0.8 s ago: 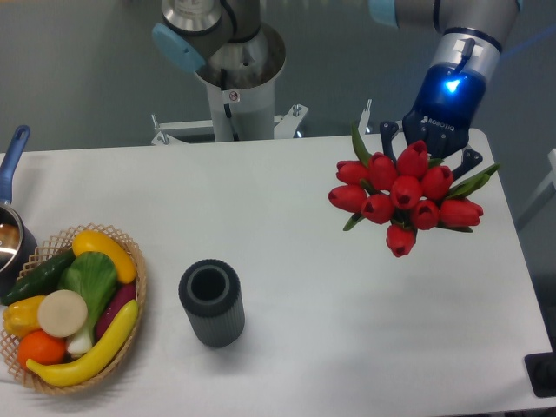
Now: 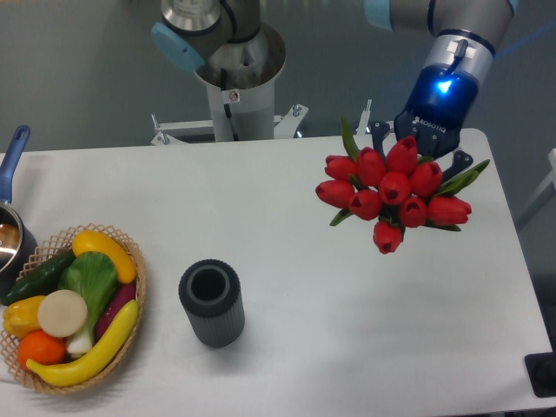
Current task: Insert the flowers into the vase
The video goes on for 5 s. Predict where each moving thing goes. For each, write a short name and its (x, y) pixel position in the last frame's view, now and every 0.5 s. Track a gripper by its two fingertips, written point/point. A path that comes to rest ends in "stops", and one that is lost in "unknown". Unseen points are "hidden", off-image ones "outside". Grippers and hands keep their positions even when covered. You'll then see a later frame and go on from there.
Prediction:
red tulip bouquet: (395, 191) (369, 191) (297, 190) (243, 189) (197, 189) (180, 204) (189, 233) (194, 254) (199, 271) (203, 280) (204, 280)
gripper: (398, 213)/(379, 205) (382, 220)/(363, 211) (321, 234)/(303, 222) (240, 227)/(226, 212) (194, 235)/(182, 219) (189, 246)/(178, 229) (197, 265)/(186, 248) (205, 283)/(195, 267) (211, 290)/(197, 270) (229, 302)/(199, 259) (251, 295)/(217, 254)

